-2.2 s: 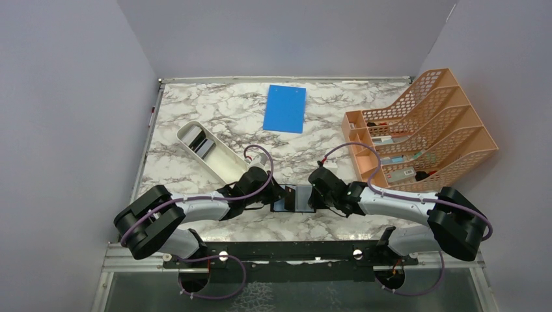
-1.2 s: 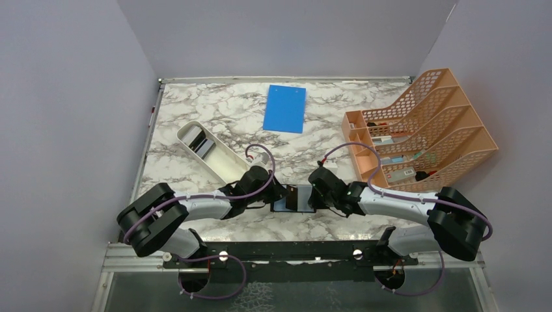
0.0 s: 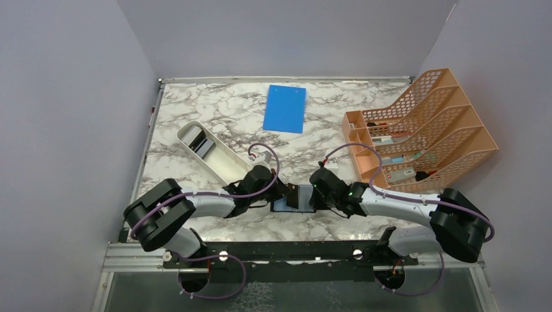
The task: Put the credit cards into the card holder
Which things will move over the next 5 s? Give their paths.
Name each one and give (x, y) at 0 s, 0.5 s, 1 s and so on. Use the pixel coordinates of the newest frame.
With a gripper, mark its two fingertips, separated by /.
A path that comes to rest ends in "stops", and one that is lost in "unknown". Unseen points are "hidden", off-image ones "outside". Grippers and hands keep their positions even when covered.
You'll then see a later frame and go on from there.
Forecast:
black credit card: (292, 196) (292, 197) (294, 198) (296, 198) (296, 198) (297, 198) (300, 199) (303, 199) stops
robot's left gripper: (290, 189)/(290, 189) (288, 191)/(290, 191) (289, 193)/(290, 193) (291, 194)/(295, 193) (290, 194)/(295, 193) (290, 193)/(295, 192) (294, 194)/(299, 194) (296, 189)/(302, 189) (282, 157)/(292, 158) (228, 132)/(238, 135) (194, 130)/(205, 134)

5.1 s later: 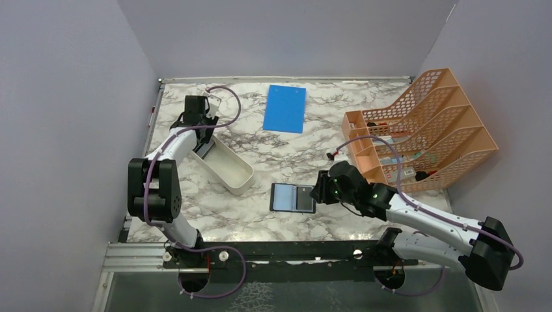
black credit card: hidden hidden hidden hidden hidden hidden hidden (259, 148) (272, 170) (277, 179) (286, 188)
robot's left gripper: (192, 130)/(203, 135) (193, 133)/(201, 137) (196, 132)/(200, 134) (200, 133)/(201, 134) (206, 134)/(206, 134) (204, 128)/(204, 128) (214, 120)/(214, 120) (258, 141)/(258, 141) (271, 163)/(271, 163) (272, 168)/(273, 168) (266, 173)/(273, 173)
robot's right gripper: (311, 193)/(317, 192) (309, 192)/(315, 191) (309, 193)/(316, 191) (309, 194)/(316, 193) (308, 194)/(315, 193) (306, 195)/(312, 194) (300, 197)/(305, 196) (288, 187)/(290, 187) (281, 178)/(282, 178) (280, 178)/(280, 178) (291, 194)/(291, 194)

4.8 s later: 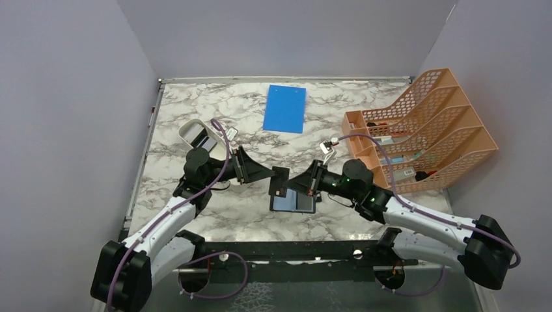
black credit card: (279, 182) (294, 195) (297, 198) (297, 199) (295, 200) (294, 199) (295, 198) (297, 199) stops
robot's left gripper: (271, 172)/(274, 172) (260, 173)/(266, 173) (272, 187)/(275, 188) (275, 198)/(276, 198) (272, 196)/(278, 198) (271, 197)/(279, 200) (273, 198)/(279, 200) (279, 202)/(282, 203) (277, 200)/(278, 200) stops
robot's right gripper: (284, 184)/(284, 184) (298, 195)/(298, 195) (300, 198)/(300, 198) (301, 200)/(301, 200) (299, 199)/(299, 199) (298, 198)/(298, 198) (299, 198)/(299, 198) (301, 199)/(301, 199) stops

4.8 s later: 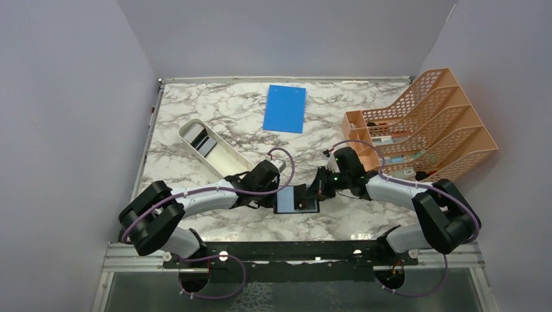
robot's right gripper: (304, 196)/(304, 196) (305, 198)/(305, 198) (303, 199)/(303, 199) (300, 197)/(300, 197) (304, 192)/(310, 194) (308, 191)/(316, 194) (302, 193)/(310, 195) (299, 193)/(306, 195) (297, 195)/(305, 197) (295, 194)/(302, 196) (289, 195)/(297, 196)

